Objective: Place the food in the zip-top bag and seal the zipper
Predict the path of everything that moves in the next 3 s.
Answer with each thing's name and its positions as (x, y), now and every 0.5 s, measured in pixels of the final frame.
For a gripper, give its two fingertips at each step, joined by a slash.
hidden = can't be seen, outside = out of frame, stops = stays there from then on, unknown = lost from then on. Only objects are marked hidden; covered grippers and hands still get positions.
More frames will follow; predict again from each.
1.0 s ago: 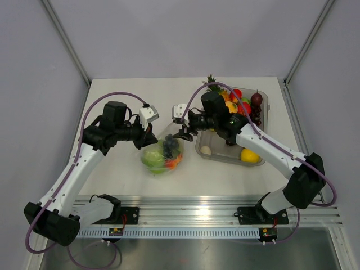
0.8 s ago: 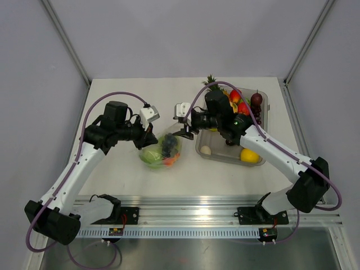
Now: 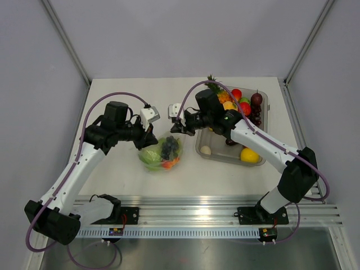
clear zip-top bag filled with toy produce: (161, 152) (166, 150) (174, 142) (170, 129) (161, 126) (152, 136) (150, 139)
robot's left gripper: (158, 141)/(158, 141) (159, 139)/(159, 139) (153, 135)/(153, 135) (144, 123)/(145, 124) (120, 101)/(141, 110) (113, 116)/(134, 117) (110, 132)/(131, 131)
robot's right gripper: (171, 131)/(171, 131) (176, 127)/(176, 127) (192, 117)/(192, 117) (187, 110)/(187, 110) (174, 121)/(181, 102) (210, 113)/(231, 108) (239, 136)/(262, 139)

